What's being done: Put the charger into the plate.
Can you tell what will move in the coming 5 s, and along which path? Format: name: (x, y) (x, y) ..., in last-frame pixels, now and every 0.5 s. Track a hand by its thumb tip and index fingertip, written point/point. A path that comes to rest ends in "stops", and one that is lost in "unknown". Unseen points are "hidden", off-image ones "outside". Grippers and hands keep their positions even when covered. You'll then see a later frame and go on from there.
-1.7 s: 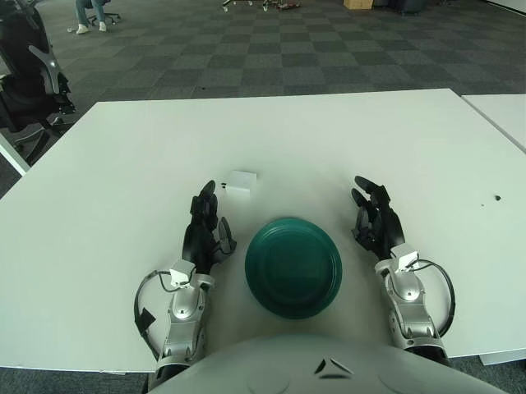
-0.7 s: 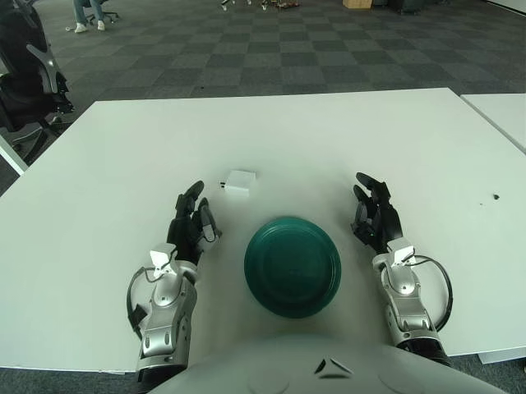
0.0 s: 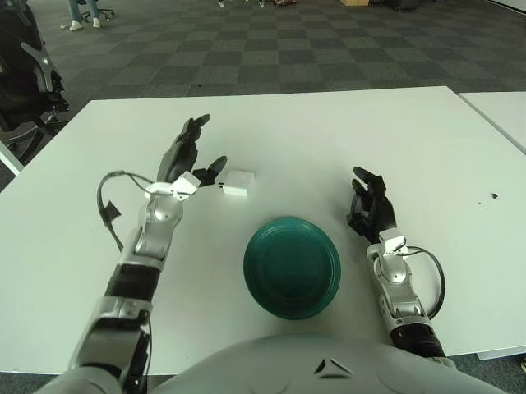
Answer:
white charger: (238, 183) (238, 183) (237, 183) (237, 183) (236, 182) (236, 180) (235, 178) (234, 177) (226, 173) (216, 141) (224, 132)
left robot hand: (225, 158)/(209, 115) (231, 174)/(226, 132) (237, 190)/(243, 150) (242, 203)/(256, 164) (244, 198)/(255, 164) (246, 193)/(253, 165) (244, 191)/(252, 165) (239, 192)/(251, 166) (229, 190)/(244, 164) (220, 159)/(238, 132) (225, 151)/(249, 123)

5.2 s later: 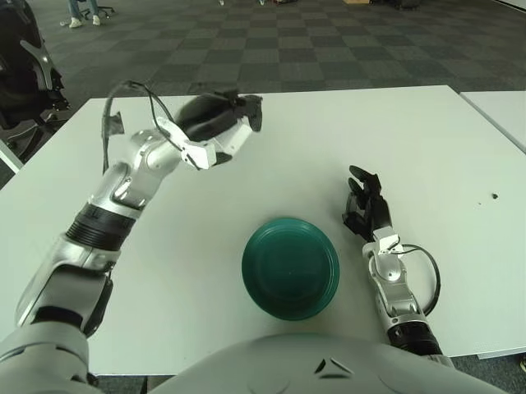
white charger: (231, 138) (265, 169) (284, 197) (293, 233) (292, 249) (288, 259) (284, 269) (284, 277) (293, 285) stops
left robot hand: (230, 158)/(256, 130) (261, 190)/(293, 165) (274, 220)/(313, 199) (278, 255)/(326, 241) (276, 268)/(324, 257) (272, 275)/(318, 266) (269, 282)/(312, 275) (265, 299)/(316, 275) (281, 306)/(324, 277) (279, 295)/(330, 263) (271, 267)/(327, 227)
right robot hand: (351, 195)/(350, 167) (347, 195)/(347, 167) (343, 196)/(341, 169) (335, 203)/(330, 177) (330, 203)/(325, 177) (327, 200)/(321, 174) (324, 197)/(317, 171) (322, 191)/(315, 166) (321, 192)/(311, 167) (321, 193)/(311, 167) (325, 195)/(318, 167)

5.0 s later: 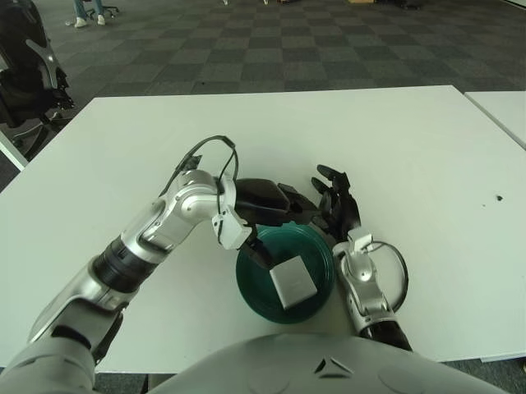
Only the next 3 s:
left robot hand: (271, 267)/(327, 227) (261, 226)/(276, 168) (222, 205)/(208, 169) (223, 209)/(209, 175) (225, 212)/(209, 180) (226, 215)/(211, 184) (225, 218)/(214, 185)
right robot hand: (325, 195)/(318, 167) (330, 194)/(325, 168) (329, 193)/(325, 167) (341, 194)/(337, 168) (353, 194)/(350, 168) (363, 195)/(360, 169) (369, 196)/(367, 171)

